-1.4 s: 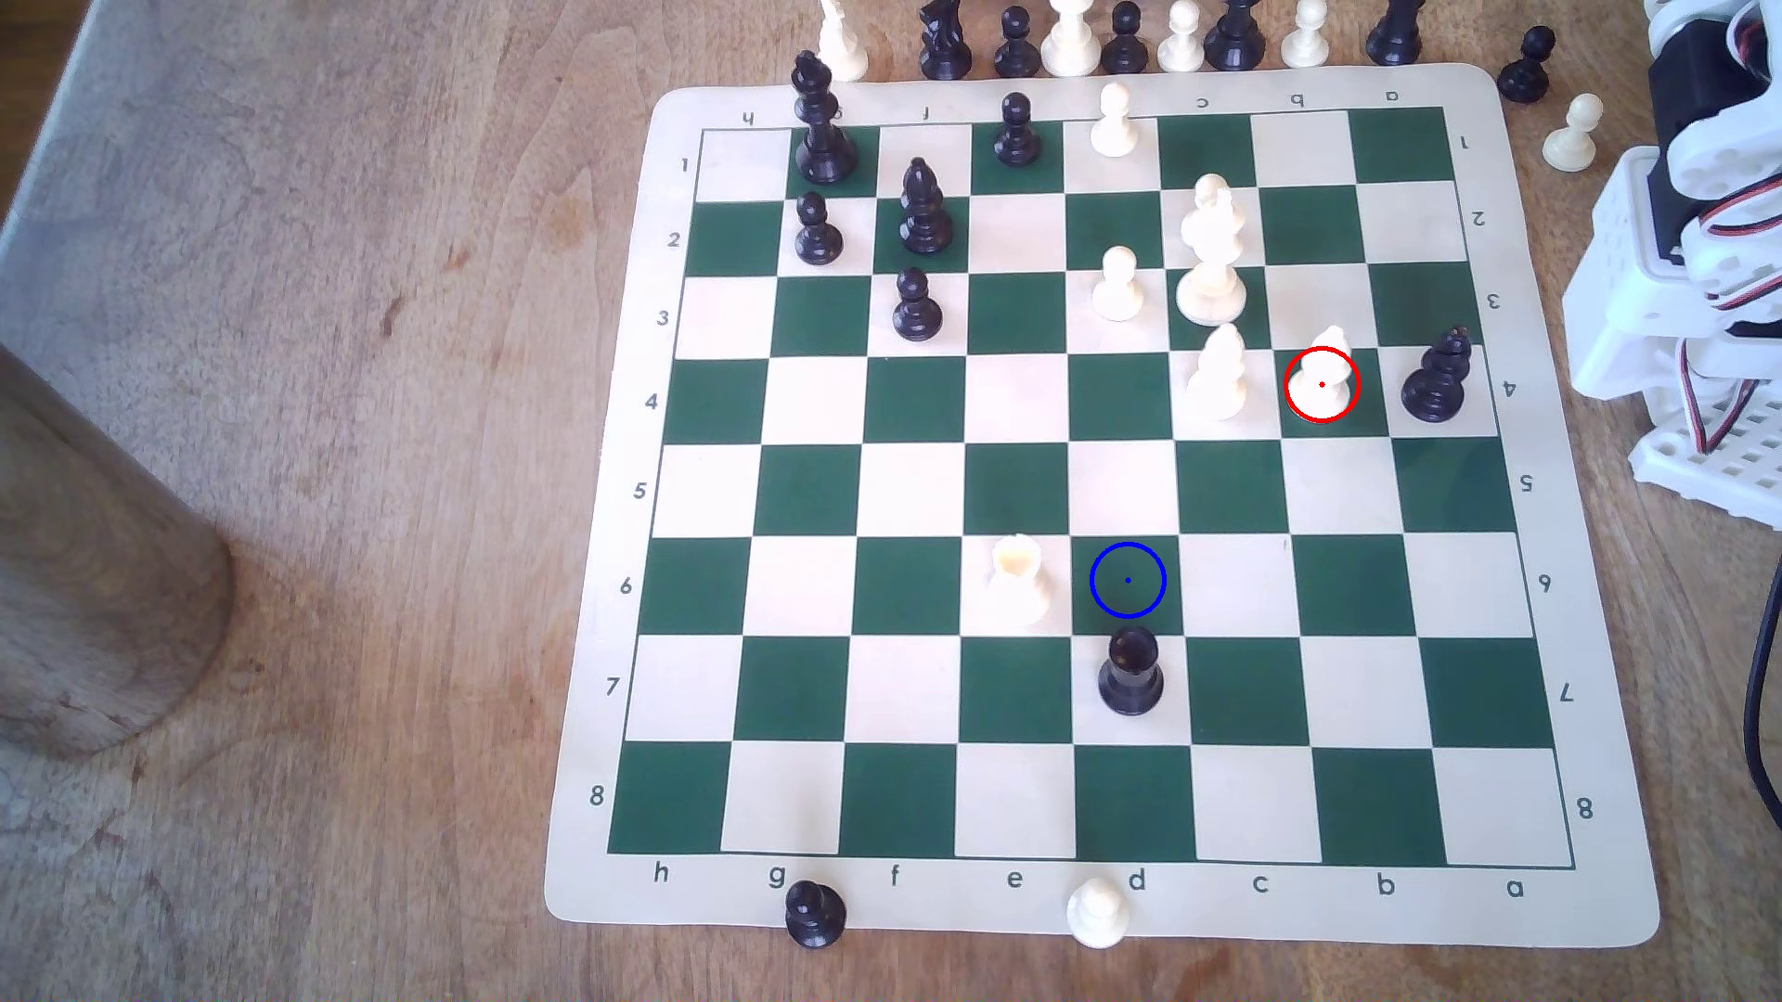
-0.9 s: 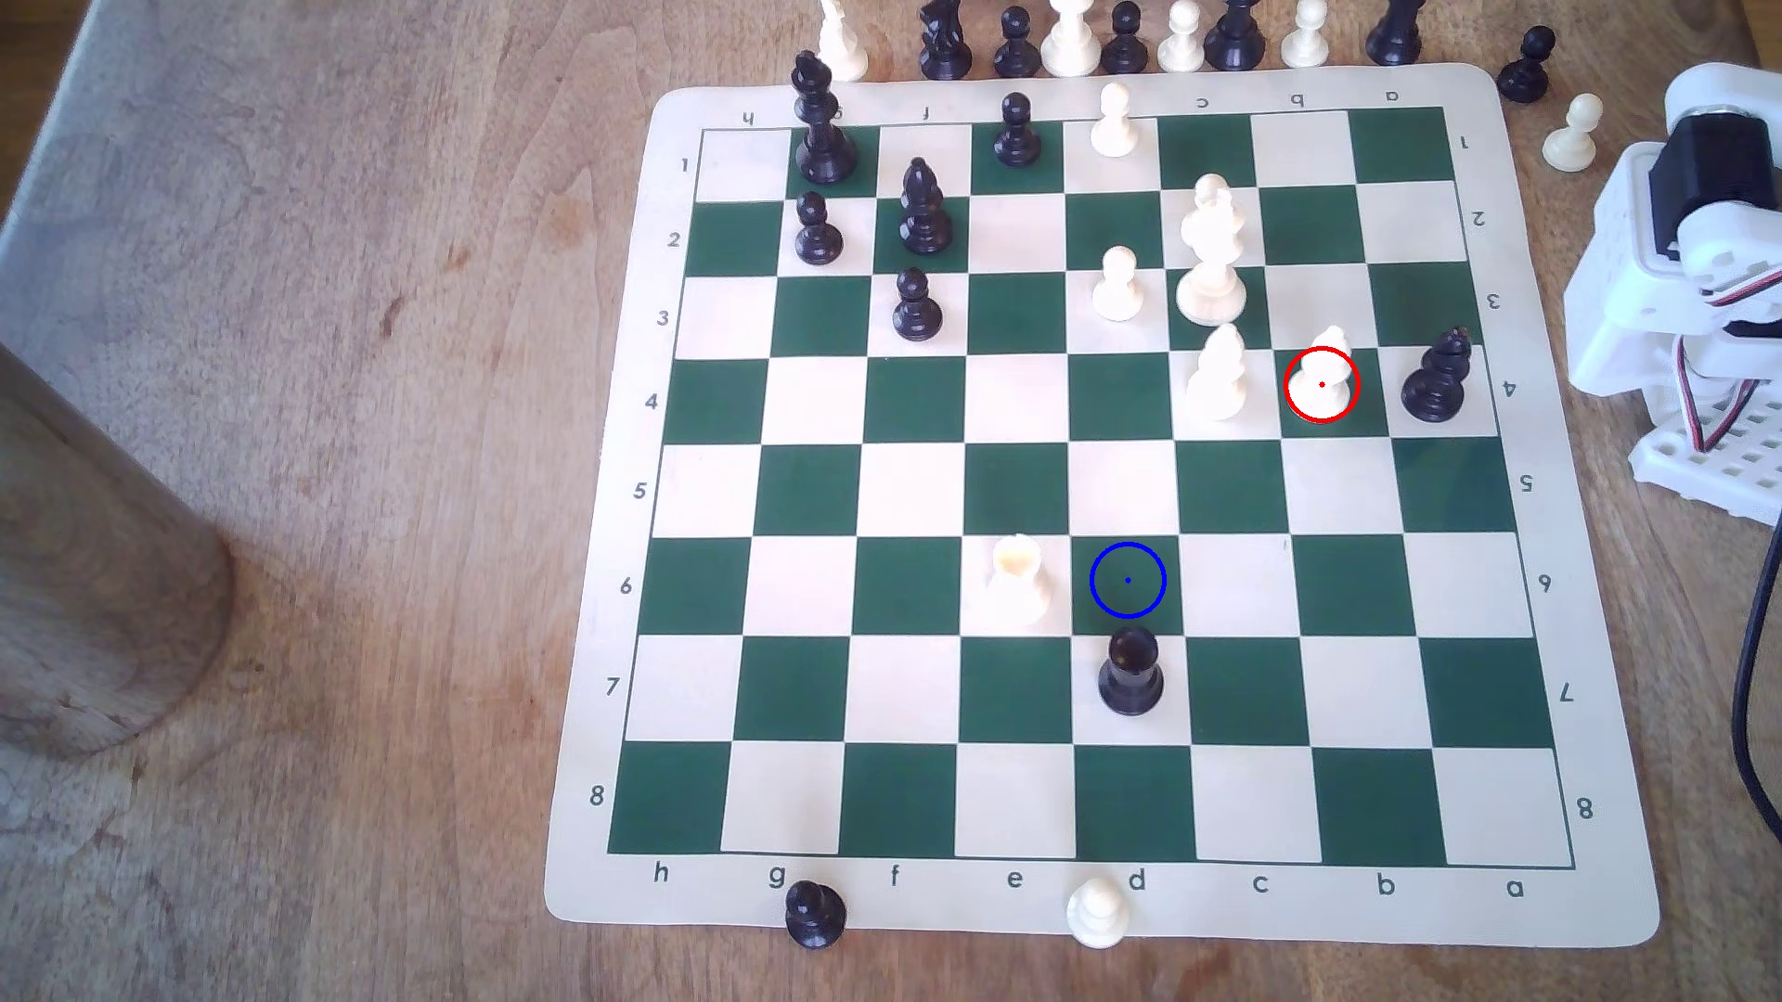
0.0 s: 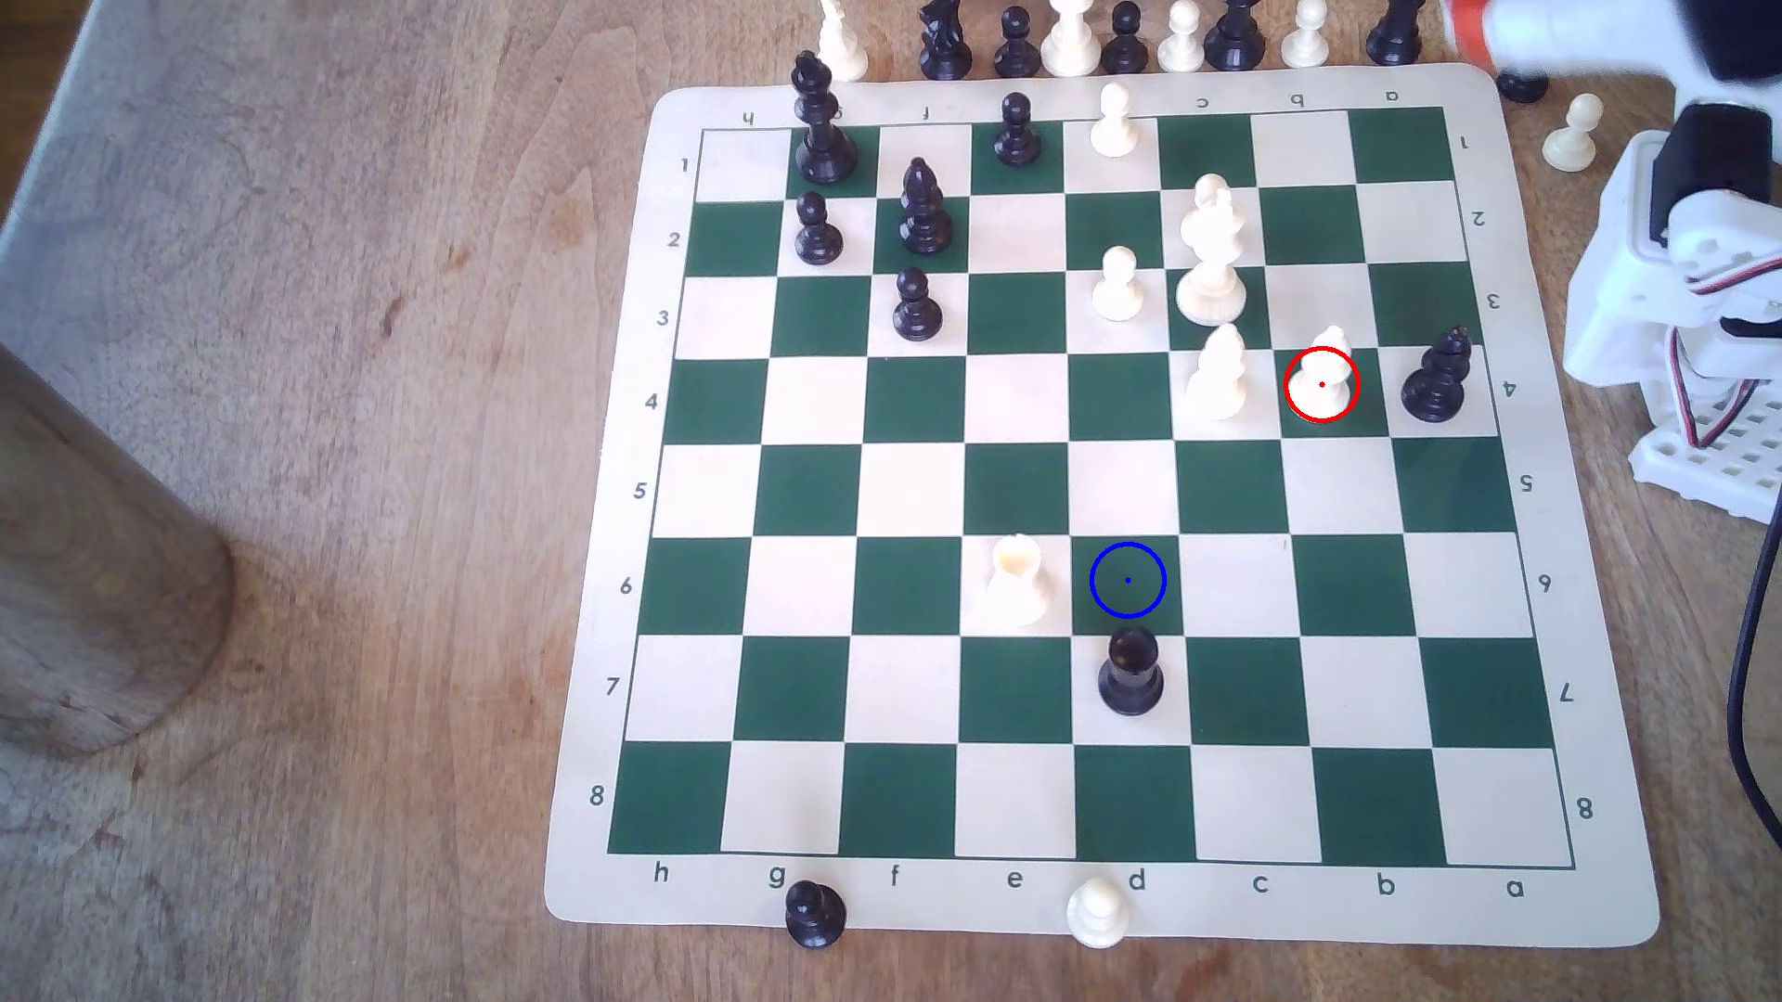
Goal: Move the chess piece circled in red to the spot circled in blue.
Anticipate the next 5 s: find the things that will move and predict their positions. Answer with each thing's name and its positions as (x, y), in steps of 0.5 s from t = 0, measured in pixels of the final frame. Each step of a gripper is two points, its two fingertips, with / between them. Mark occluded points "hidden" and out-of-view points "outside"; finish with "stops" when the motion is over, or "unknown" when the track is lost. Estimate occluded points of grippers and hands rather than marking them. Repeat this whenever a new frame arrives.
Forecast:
white bishop: (1323, 376) (1323, 376) (1323, 376) (1323, 376) (1323, 376) (1323, 376) (1323, 376) (1328, 374) (1255, 438) (1158, 546) (1135, 571)
gripper: (1433, 25)/(1432, 32) (1422, 218)/(1423, 254) (1378, 275)/(1377, 315) (1343, 303)/(1342, 350) (1310, 323)/(1309, 364) (1298, 335)/(1297, 369) (1312, 344)/(1311, 370) (1352, 346)/(1353, 368) (1250, 399)/(1254, 424) (1151, 529)/(1157, 554) (1124, 560)/(1129, 585)

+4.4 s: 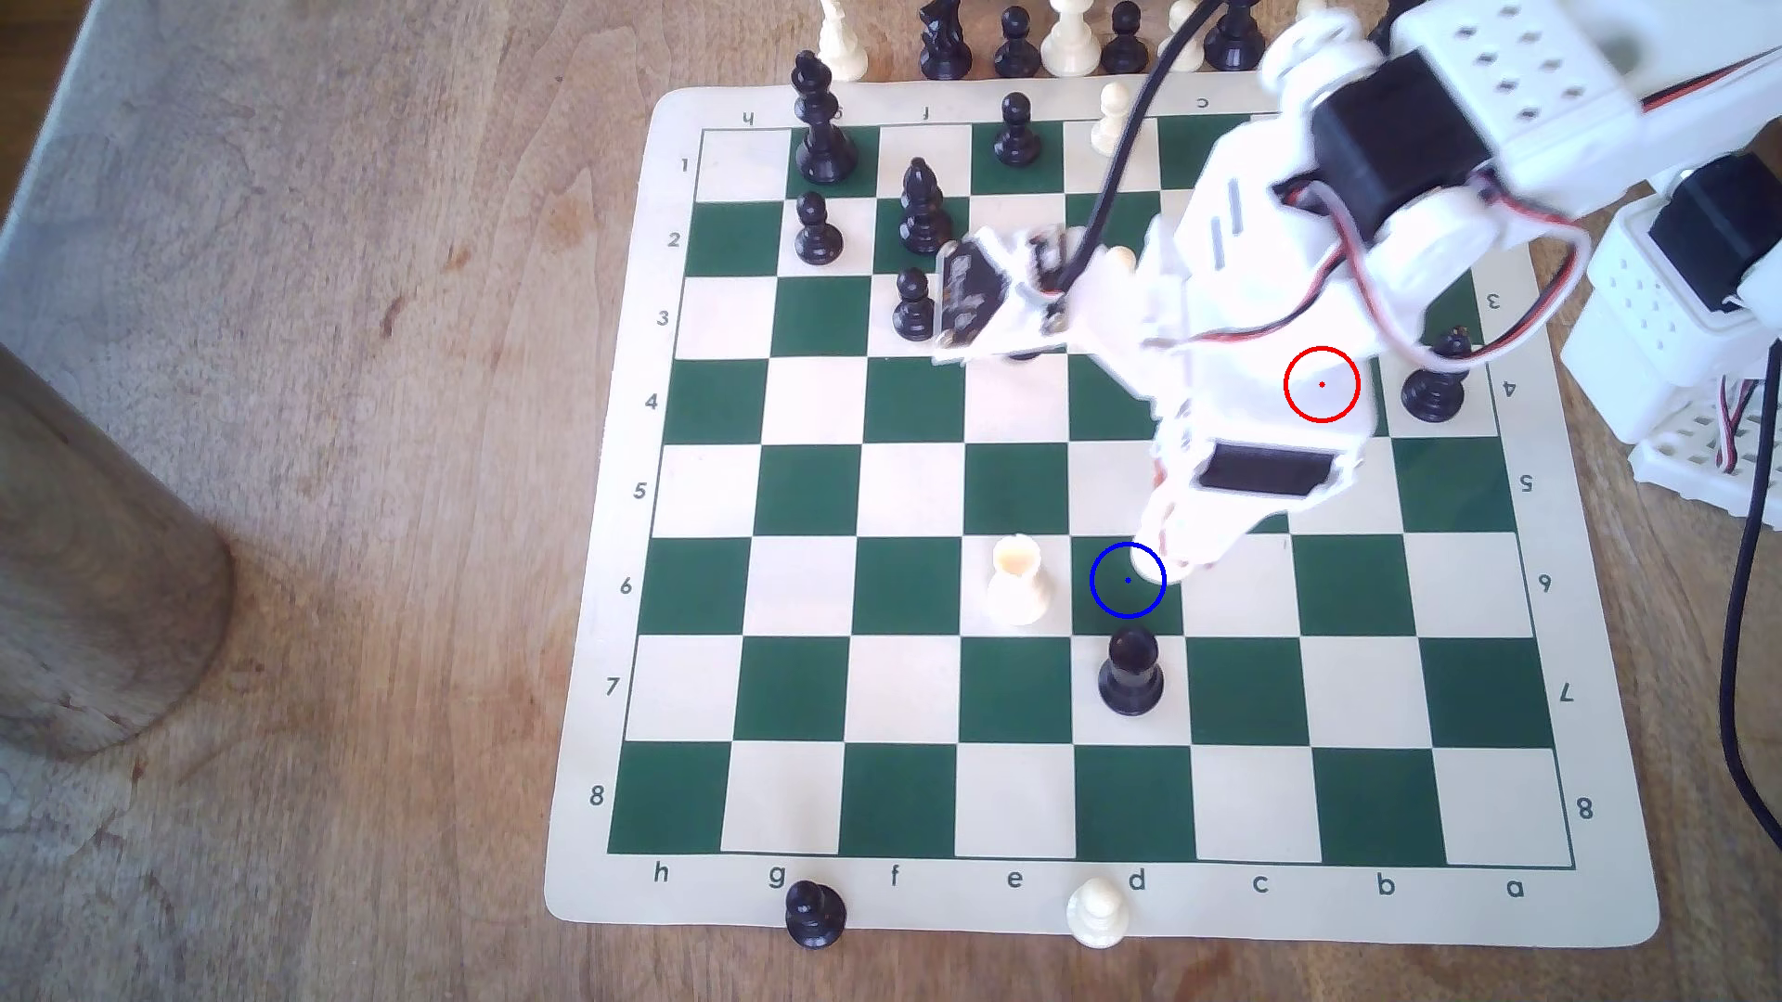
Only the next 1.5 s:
white bishop: (1164, 540) (1136, 571) stops
gripper: (1159, 513)/(1165, 538) (1128, 554)/(1134, 579) (1103, 549)/(1107, 573) (1106, 553)/(1110, 578)

